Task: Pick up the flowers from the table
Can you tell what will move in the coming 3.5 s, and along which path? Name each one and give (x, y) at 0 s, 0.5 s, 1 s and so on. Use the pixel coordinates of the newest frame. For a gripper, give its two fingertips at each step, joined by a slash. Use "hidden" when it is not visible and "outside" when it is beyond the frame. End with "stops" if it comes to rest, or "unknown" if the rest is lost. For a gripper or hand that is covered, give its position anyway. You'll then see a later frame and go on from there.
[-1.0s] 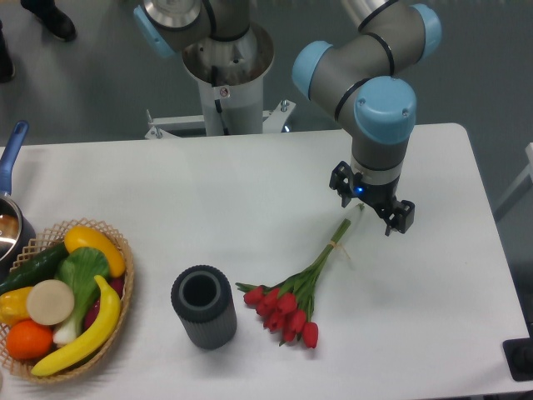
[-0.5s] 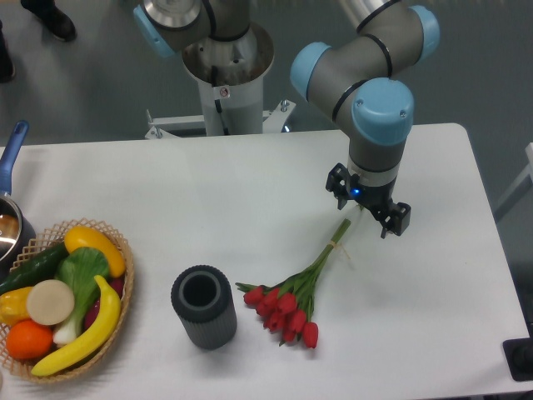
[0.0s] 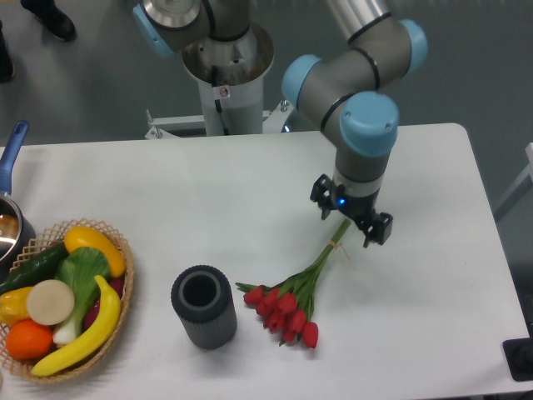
bunch of red tulips: (301, 287) (301, 287) (301, 287) (301, 287) (302, 287) (311, 286) (330, 283) (347, 274)
gripper: (367, 241)/(328, 216) (344, 267)/(308, 241) (336, 278)/(300, 253) (332, 281)/(299, 259) (316, 272)/(310, 269) (321, 275)/(321, 275) (343, 266)/(342, 266) (362, 256)/(362, 256)

